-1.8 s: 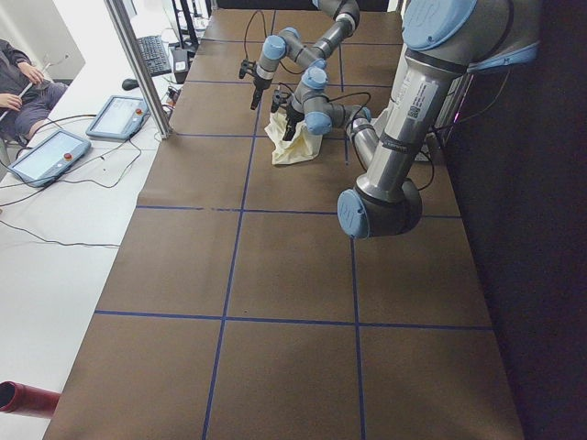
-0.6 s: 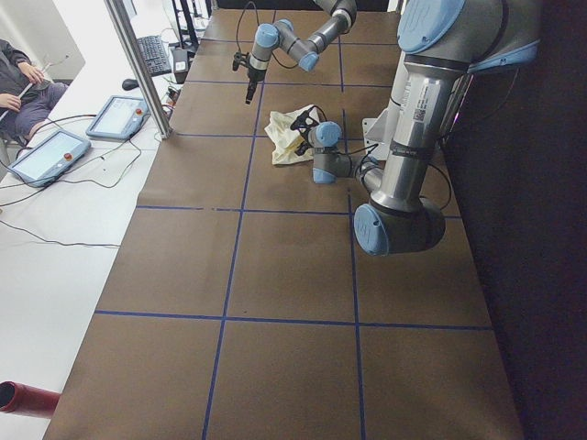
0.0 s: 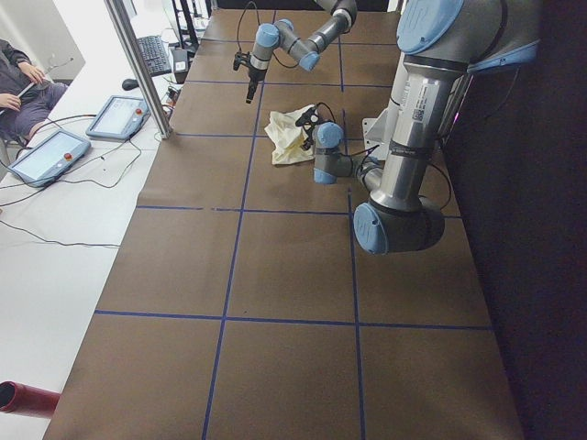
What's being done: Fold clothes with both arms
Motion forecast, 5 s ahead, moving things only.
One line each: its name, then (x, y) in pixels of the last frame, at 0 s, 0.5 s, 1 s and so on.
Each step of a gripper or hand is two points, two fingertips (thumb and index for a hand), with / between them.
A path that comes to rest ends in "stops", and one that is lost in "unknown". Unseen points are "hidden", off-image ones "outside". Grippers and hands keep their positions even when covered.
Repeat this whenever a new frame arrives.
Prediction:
hand on the right: (34, 82)/(40, 83) (34, 80)/(40, 82) (33, 79)/(40, 81) (33, 77)/(39, 80) (32, 75)/(39, 77) (31, 72)/(38, 74) (30, 70)/(37, 71) (32, 74)/(38, 76) (33, 79)/(39, 82) stops
robot's left gripper: (306, 142)/(321, 127) (304, 139)/(320, 124) (301, 142)/(316, 127) (308, 142)/(323, 128) (315, 144)/(330, 129) (324, 145)/(340, 131) (329, 146)/(343, 130) (326, 145)/(340, 127) (317, 128)/(324, 106) (308, 128)/(309, 107) (314, 137)/(314, 116)
robot's right gripper: (248, 103)/(251, 91) (250, 102)/(253, 89) (250, 102)/(253, 89) (250, 102)/(253, 89) (250, 101)/(253, 89) (249, 101)/(253, 89) (249, 101)/(252, 88) (249, 101)/(252, 88) (248, 97)/(250, 85) (248, 88)/(248, 78) (248, 88)/(248, 77)

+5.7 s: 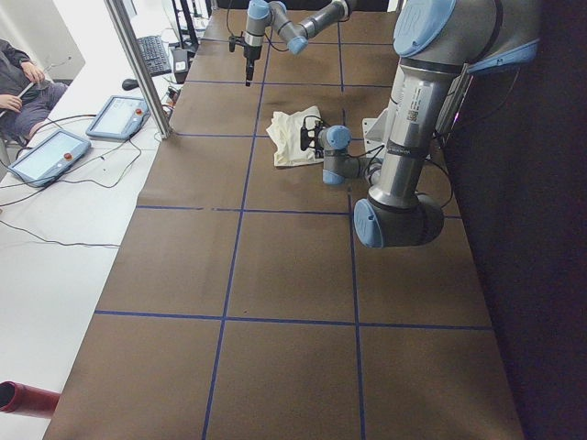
hand on the right: (33, 79)/(39, 82) (33, 79)/(39, 82) (33, 78)/(39, 81) (31, 77)/(38, 79) (30, 76)/(37, 78) outside outside outside outside outside (27, 68)/(33, 68)
robot's left gripper: (315, 150)/(315, 130) (307, 143)/(308, 122) (297, 146)/(298, 125) (291, 154)/(293, 133) (282, 158)/(284, 137) (271, 163)/(273, 142) (253, 165)/(259, 144) (244, 158)/(255, 141) (215, 191)/(235, 176) (207, 242)/(230, 221) (227, 298)/(243, 269)
robot's right gripper: (248, 87)/(248, 77) (247, 87)/(248, 77) (248, 87)/(248, 76) (248, 86)/(248, 76) (248, 86)/(248, 76) (249, 86)/(249, 76) (248, 81)/(249, 71) (246, 55)/(244, 44) (254, 10)/(249, 1) (275, 0)/outside (288, 5)/outside

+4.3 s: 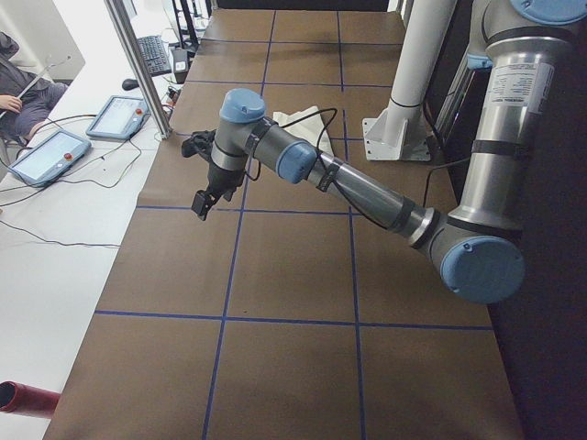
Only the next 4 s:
hand on the right: outside (24, 62)/(30, 61) (31, 76)/(38, 77) (33, 80)/(40, 82) stops
robot's left gripper: (203, 219)/(226, 202) (217, 273)/(237, 248) (243, 306)/(257, 275) (253, 310)/(265, 278) (253, 309)/(263, 276) (257, 312)/(266, 278) stops
robot's right gripper: outside (284, 3)/outside (289, 5)/outside stops

